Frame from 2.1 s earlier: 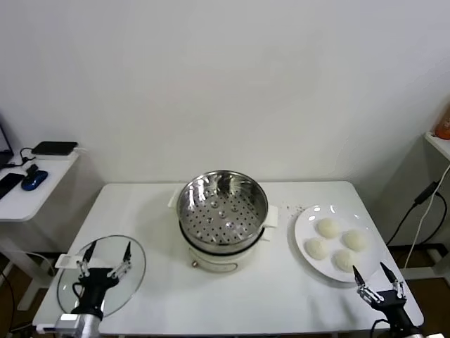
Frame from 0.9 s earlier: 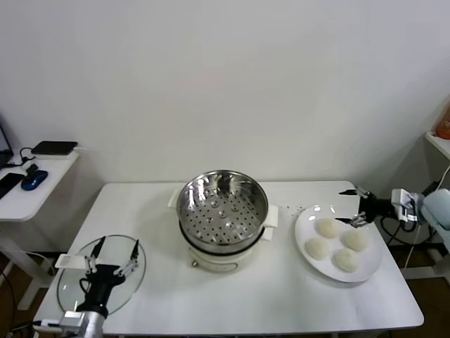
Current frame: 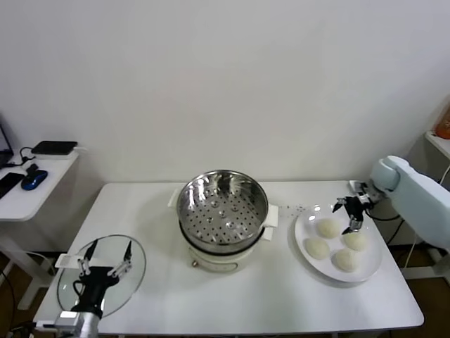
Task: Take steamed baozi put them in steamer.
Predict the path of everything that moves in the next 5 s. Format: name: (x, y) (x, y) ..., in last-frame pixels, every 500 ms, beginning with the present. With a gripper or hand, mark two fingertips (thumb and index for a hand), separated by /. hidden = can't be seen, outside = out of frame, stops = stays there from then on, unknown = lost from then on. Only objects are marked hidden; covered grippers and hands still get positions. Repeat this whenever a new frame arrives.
white baozi: (328, 227) (328, 227) (328, 227) (328, 227) (326, 223) (318, 204) (292, 178) (256, 169) (228, 177) (220, 192) (219, 196)
robot's left gripper: (96, 238)/(129, 239) (96, 239)/(129, 240) (96, 240)/(128, 242) (96, 240)/(129, 241) (95, 241)/(128, 242) (96, 243)/(129, 244) (95, 242)/(128, 243) (93, 241)/(126, 241) (89, 241)/(123, 241) stops
robot's right gripper: (332, 211)/(341, 233) (328, 215)/(337, 236) (325, 217)/(333, 237) (326, 219)/(332, 236) (325, 214)/(332, 230) (313, 191)/(325, 207) (281, 164)/(299, 176) (236, 162)/(255, 168) (214, 176)/(234, 179) (212, 189)/(231, 192) (209, 193)/(228, 195)

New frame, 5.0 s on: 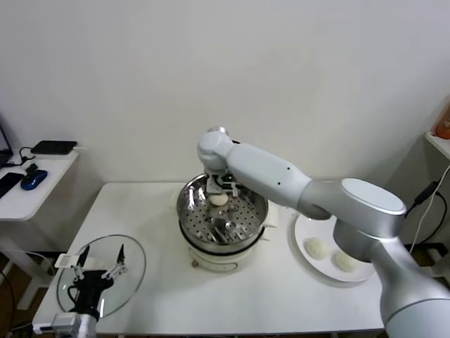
white baozi: (317, 248) (317, 248) (317, 248) (317, 248) (317, 248) (317, 248) (317, 248) (317, 248) (317, 246) (318, 242) (313, 221)
robot's right gripper: (209, 193)/(228, 195) (207, 191)/(232, 193) (213, 183)/(239, 186) (260, 175)/(284, 189) (312, 196)/(327, 219) (324, 226)/(336, 250) (319, 234)/(329, 257) (312, 236)/(321, 259) (312, 238)/(320, 258) (313, 236)/(321, 255) (314, 210)/(321, 230)

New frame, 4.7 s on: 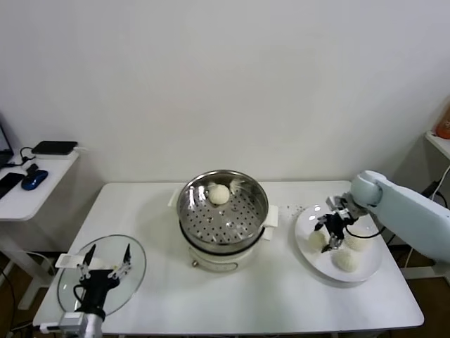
white baozi: (318, 240) (309, 209) (272, 186) (227, 187) (211, 195) (204, 205) (198, 212) (200, 214) stops
robot's left gripper: (94, 243)/(127, 242) (97, 239)/(131, 239) (97, 237)/(130, 237) (96, 235)/(130, 236) (97, 237)/(130, 238) (96, 237)/(130, 238) (96, 237)/(129, 238) (97, 238)/(130, 238) (96, 238)/(129, 239) (99, 237)/(132, 238) (107, 236)/(140, 239)
robot's right gripper: (316, 229)/(323, 248) (307, 197)/(314, 217) (267, 175)/(274, 195) (219, 179)/(225, 198) (200, 196)/(206, 214) (195, 204)/(201, 222) (197, 204)/(203, 222) (198, 204)/(206, 224) (201, 199)/(209, 221) (241, 183)/(253, 206) (308, 202)/(323, 227)

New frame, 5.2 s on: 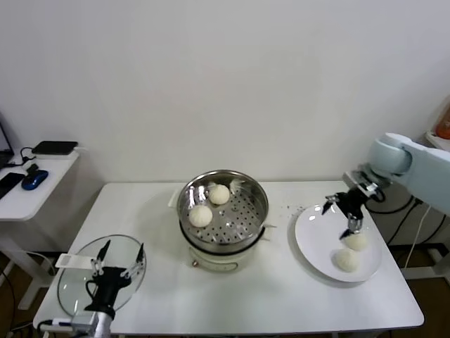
white baozi: (346, 260) (346, 260) (346, 260) (346, 260) (346, 259) (346, 259) (333, 246) (311, 225) (290, 205) (266, 203) (240, 214)
robot's left gripper: (109, 238)/(141, 241) (108, 241)/(140, 244) (108, 242)/(140, 245) (107, 242)/(139, 245) (108, 243)/(140, 245) (107, 242)/(139, 245) (107, 242)/(139, 245) (107, 242)/(139, 244) (105, 242)/(138, 244) (101, 243)/(134, 245) (99, 245)/(132, 246)
robot's right gripper: (326, 216)/(342, 241) (348, 241)/(366, 266) (349, 245)/(366, 269) (342, 246)/(358, 270) (340, 247)/(356, 270) (340, 249)/(354, 269) (340, 248)/(354, 267) (322, 226)/(338, 244) (287, 197)/(308, 210) (245, 188)/(268, 194) (216, 208)/(239, 208)

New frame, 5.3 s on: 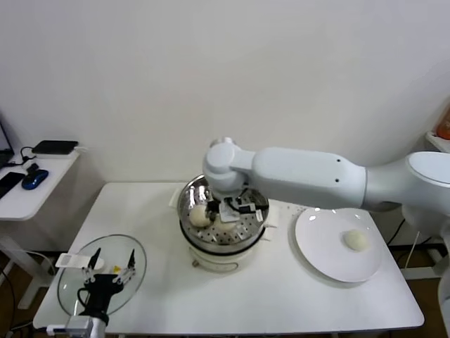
white baozi: (225, 221) (230, 230) stops
human hand: outside outside outside outside outside (57, 147)/(71, 146) (72, 143)/(84, 142) (60, 142)/(76, 134) (58, 144)/(70, 137) outside outside
robot's left gripper: (99, 246)/(132, 247) (100, 247)/(133, 248) (100, 248)/(133, 248) (101, 248)/(133, 249) (101, 248)/(133, 249) (104, 243)/(137, 244) (110, 241)/(142, 243) (108, 245)/(141, 247) (105, 247)/(137, 250) stops
robot's right gripper: (215, 220)/(237, 219) (221, 229)/(243, 227) (223, 232)/(245, 229) (219, 233)/(247, 229) (221, 216)/(250, 216) (256, 187)/(280, 205) (320, 186)/(331, 211) (358, 209)/(370, 232) (364, 224)/(377, 247) (355, 228)/(366, 251) (350, 229)/(361, 251)

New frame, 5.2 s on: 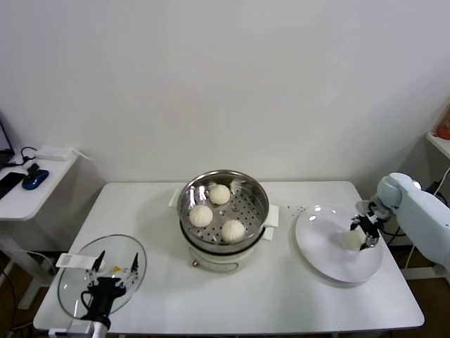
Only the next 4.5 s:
white baozi: (355, 239) (355, 232) (333, 201) (296, 192) (257, 189) (247, 198) (245, 202) (244, 205) stops
robot's left gripper: (104, 249)/(136, 251) (103, 249)/(135, 251) (106, 248)/(139, 249) (110, 237)/(142, 240) (107, 235)/(140, 237) stops
robot's right gripper: (351, 231)/(361, 250) (352, 228)/(361, 245) (335, 198)/(341, 215) (290, 172)/(297, 189) (250, 177)/(257, 193) (246, 191)/(253, 207) (244, 195)/(251, 210) (243, 197)/(250, 213) (241, 194)/(250, 214) (245, 182)/(254, 203)

